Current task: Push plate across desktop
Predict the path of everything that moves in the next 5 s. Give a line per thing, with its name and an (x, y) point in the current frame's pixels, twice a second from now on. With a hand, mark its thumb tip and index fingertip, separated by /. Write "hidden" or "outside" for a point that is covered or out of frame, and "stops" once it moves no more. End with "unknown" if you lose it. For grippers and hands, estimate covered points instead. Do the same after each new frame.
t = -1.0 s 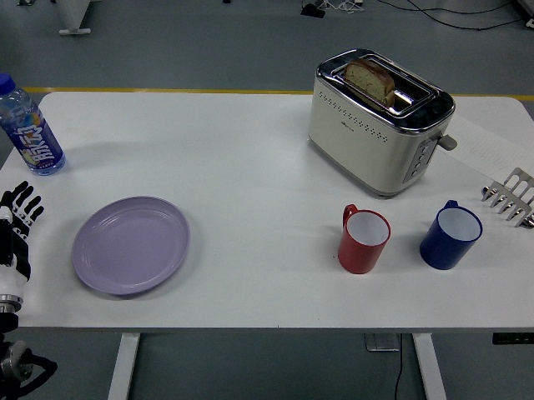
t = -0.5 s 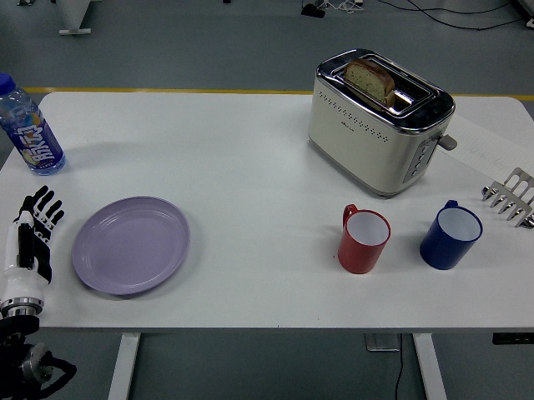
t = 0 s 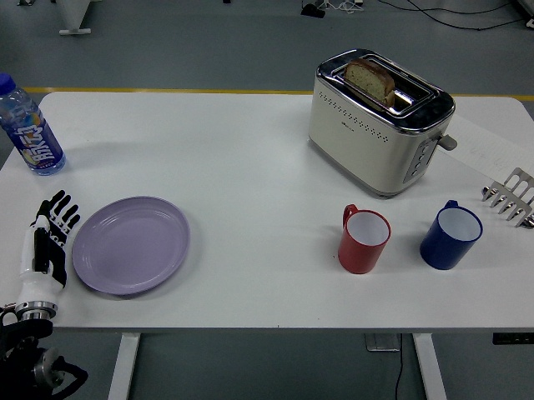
purple plate: (131, 245) (139, 244) (160, 244) (180, 252) (199, 259) (220, 264) (233, 266) (238, 267) stops
black and white robot hand: (45, 202)/(63, 193) (66, 203)/(83, 193) (86, 202)/(104, 192) (108, 208)/(127, 196) (126, 209)/(146, 198) (148, 209)/(169, 198) (161, 208)/(183, 196) (166, 205)/(188, 193) (119, 175)/(143, 166) (37, 153)/(69, 146) (0, 151)/(20, 142)

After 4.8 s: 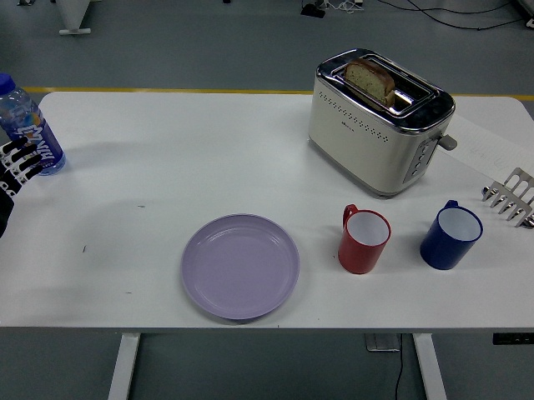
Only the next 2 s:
black and white robot hand: (0, 148)/(25, 140) (0, 155)/(12, 146) stops

